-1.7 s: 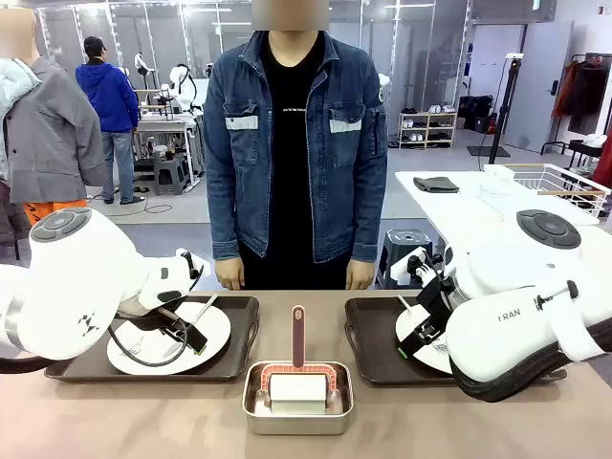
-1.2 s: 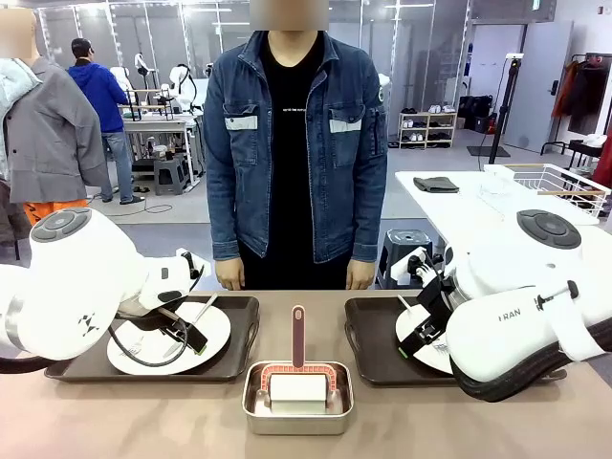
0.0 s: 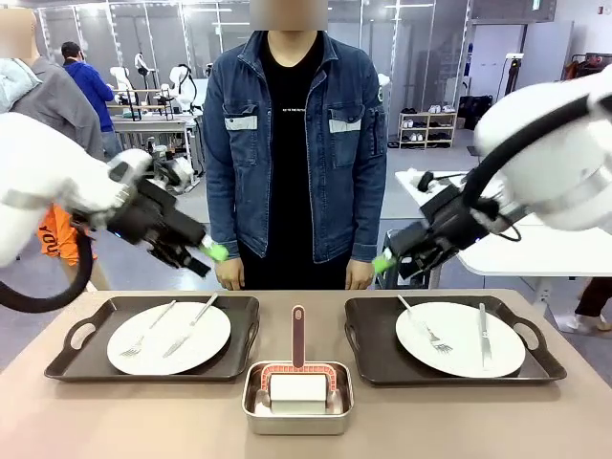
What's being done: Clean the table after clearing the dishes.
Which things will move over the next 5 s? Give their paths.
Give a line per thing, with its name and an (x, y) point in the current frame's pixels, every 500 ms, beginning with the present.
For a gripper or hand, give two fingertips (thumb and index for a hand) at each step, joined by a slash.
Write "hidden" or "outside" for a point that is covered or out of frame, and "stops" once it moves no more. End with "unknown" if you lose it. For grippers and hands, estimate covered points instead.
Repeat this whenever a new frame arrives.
dark brown tray: (452, 340) (452, 340) (452, 340) (452, 340) (452, 340) (452, 340) (444, 335) (428, 301) (428, 253) (440, 218) (451, 212)
white plate: (460, 339) (460, 339) (460, 339) (460, 339) (460, 339) (460, 339) (452, 332) (436, 294) (432, 245) (438, 211) hidden
silver fork: (426, 326) (426, 326) (426, 326) (426, 326) (426, 326) (426, 326) (419, 321) (406, 289) (410, 247) (427, 215) hidden
silver knife: (485, 336) (485, 336) (485, 336) (485, 336) (485, 336) (485, 336) (476, 327) (453, 287) (438, 239) (438, 206) hidden
hand on the left: (242, 284)/(236, 291) (240, 285)/(235, 291) (239, 286)/(233, 292) (260, 289)/(254, 297) (295, 295)/(290, 305) (331, 300)/(326, 313) (341, 301)/(337, 314) (338, 289)/(332, 297) (372, 261)/(363, 267) (419, 231)/(410, 238) outside
hand on the right: (347, 285)/(353, 292) (345, 284)/(350, 291) (343, 283)/(348, 290) (374, 287)/(380, 293) (426, 293)/(435, 299) (478, 300)/(490, 305) (484, 295)/(496, 300) (444, 262)/(455, 264) (413, 222)/(422, 223) (402, 197)/(409, 198) outside
robot's left gripper: (222, 258)/(209, 271) (149, 214)/(163, 252) (21, 229)/(36, 272) outside stops
robot's right gripper: (402, 277)/(378, 267) (429, 268)/(429, 229) (558, 276)/(561, 235) outside outside outside outside outside outside outside/(608, 250) (467, 282)/(458, 289)

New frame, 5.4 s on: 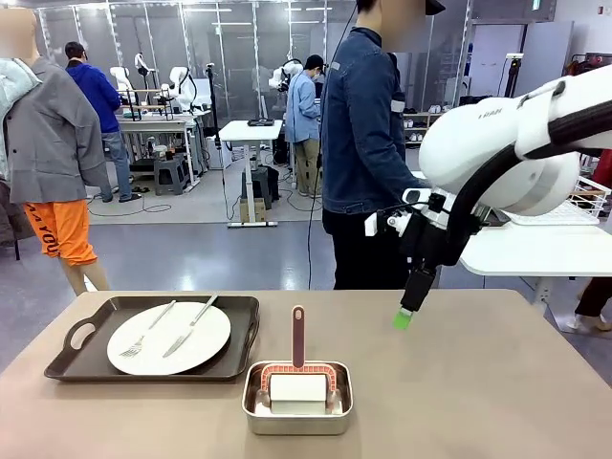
pink lint roller: (298, 369) (298, 369) (298, 369) (298, 369) (298, 369) (298, 369) (298, 369) (298, 368) (305, 344) (345, 309) (390, 307)
robot's right gripper: (408, 308)/(400, 327) (411, 308)/(403, 327) (386, 312)/(380, 331) (327, 319)/(325, 338) (306, 329)/(306, 345) (302, 337)/(302, 347) (301, 338)/(300, 343) (299, 338)/(299, 341) (300, 323)/(298, 327) (361, 276)/(354, 277) (418, 292)/(409, 288)

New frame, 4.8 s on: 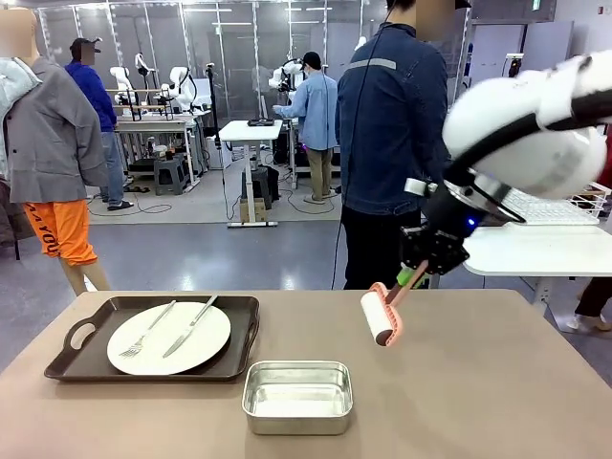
pink lint roller: (389, 306) (391, 308) (392, 310) (383, 325) (379, 338) (387, 343) (422, 343) (468, 344) (516, 344) (537, 341) (544, 319)
white plate: hidden hidden (455, 203) (455, 203) (455, 203) (455, 203) (455, 203) (455, 203) (455, 203) (455, 180) (466, 171)
silver fork: hidden hidden hidden hidden (458, 144) (469, 132) (503, 161) (511, 175) stops
silver knife: hidden hidden hidden hidden (461, 142) (471, 129) (507, 159) (515, 172) stops
dark grey cloth: hidden hidden hidden hidden (453, 150) (443, 146) hidden hidden hidden (457, 157) (452, 163)
hand on the left: outside outside outside outside (449, 145)/(453, 153) (470, 136)/(474, 143) (512, 151)/(510, 163) (508, 173)/(503, 186) (468, 203)/(468, 213) (467, 174)/(465, 183) (468, 165)/(465, 176)
robot's right gripper: (410, 285)/(401, 283) (416, 296)/(407, 291) (414, 295)/(406, 291) (403, 309)/(396, 304) (402, 326)/(395, 320) (409, 331)/(402, 325) (449, 333)/(443, 327) (494, 335)/(488, 329) (543, 331)/(536, 325) (562, 321)/(554, 318) (568, 297)/(558, 295)

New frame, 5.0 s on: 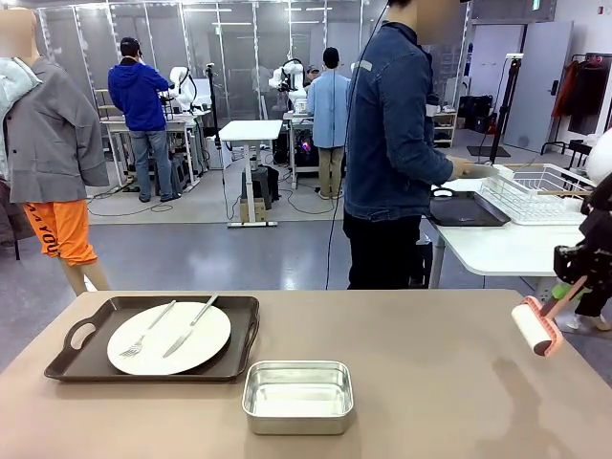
pink lint roller: (544, 319) (544, 317) (544, 317) (493, 308) (443, 298) (381, 311) (324, 324) (286, 337) (286, 337) (287, 348) (291, 362)
white plate: (466, 171) (473, 167) (473, 163) hidden hidden hidden (572, 178) stops
dark grey cloth: (452, 163) (467, 154) (445, 153) hidden hidden hidden hidden hidden (436, 186) (436, 186) hidden
hand on the left: (468, 165)/(465, 176) (473, 167)/(465, 177) (474, 157)/(470, 168) outside outside outside (567, 166)/(571, 170) (469, 209)/(463, 221) (391, 236)/(397, 246) stops
hand on the right: (445, 158)/(454, 162) (455, 153)/(464, 151) outside outside outside outside outside outside (426, 177)/(433, 180) outside outside
robot's right gripper: (568, 297)/(558, 295) (568, 296)/(558, 293) (569, 295)/(559, 293) (566, 295)/(556, 292) (465, 273)/(457, 274) (400, 272)/(395, 276) (318, 297)/(314, 304) (284, 309)/(282, 316) (285, 309)/(283, 316) (286, 316)/(283, 322) (288, 338)/(286, 344)

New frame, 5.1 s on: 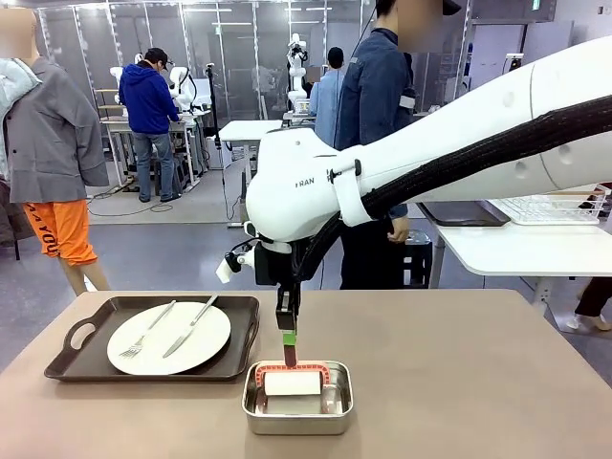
hand on the left: (390, 235)/(398, 242) (373, 240)/(366, 246) (262, 254)/(257, 265) (254, 256)/(249, 265) (241, 260)/(237, 269) (222, 268)/(218, 277) (203, 277)/(198, 286) (207, 283)/(201, 291) (215, 285)/(209, 293) (184, 277)/(176, 287) (135, 272)/(125, 282)
hand on the right: outside (396, 220)/(402, 226) (368, 240)/(371, 248) (354, 262)/(358, 270) (345, 277)/(349, 285) (343, 282)/(348, 289) (340, 286)/(346, 294) (329, 287)/(334, 295) (333, 286)/(339, 293) (321, 281)/(325, 289) (292, 277)/(296, 287)
robot's right gripper: (290, 338)/(288, 344) (292, 339)/(291, 345) (294, 324)/(292, 345) (293, 309)/(291, 333) (295, 304)/(292, 329) (295, 304)/(291, 329) (281, 272)/(269, 280) (364, 242)/(356, 217) (550, 277)/(556, 237) outside outside

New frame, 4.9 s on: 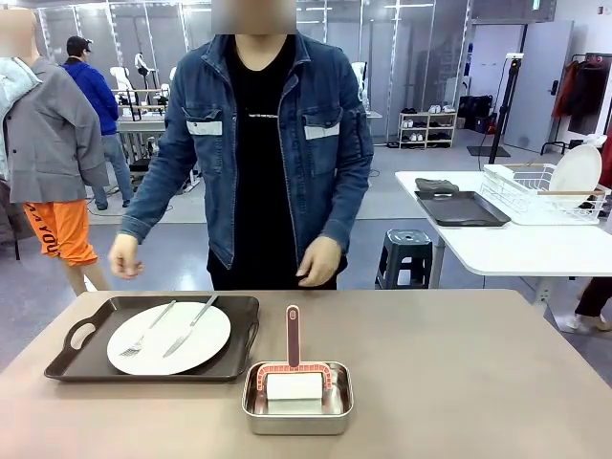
dark brown tray: (160, 339) (166, 334) (229, 303) (314, 260) (387, 223) (447, 195) (456, 204) (465, 206) stops
white plate: (169, 339) (175, 334) (235, 300) (315, 256) (385, 218) (444, 190) (456, 200) (464, 203) stops
silver fork: (147, 331) (153, 327) (212, 296) (297, 256) (374, 221) (439, 195) (453, 204) (459, 205) stops
silver knife: (190, 326) (194, 323) (240, 295) (311, 255) (382, 219) (442, 192) (454, 201) (460, 203) stops
hand on the left: (140, 267)/(129, 277) (118, 294)/(107, 300) (163, 287)/(153, 292) (261, 258)/(253, 266) (366, 231)/(359, 242) (454, 210)/(447, 223) (468, 213)/(460, 225) (467, 215)/(460, 226) (451, 212)/(448, 219) (457, 196)/(463, 196) (454, 202)/(461, 204)
hand on the right: (298, 273)/(301, 284) (269, 291)/(276, 300) (297, 272)/(307, 279) outside outside outside outside outside (426, 178)/(433, 180) outside outside
robot's left gripper: outside outside outside outside (10, 144)/(18, 173) (184, 222)/(178, 210) (209, 288)/(207, 266) (210, 285)/(209, 263) (246, 318)/(250, 294) (272, 329)/(275, 309) (283, 339)/(286, 321)

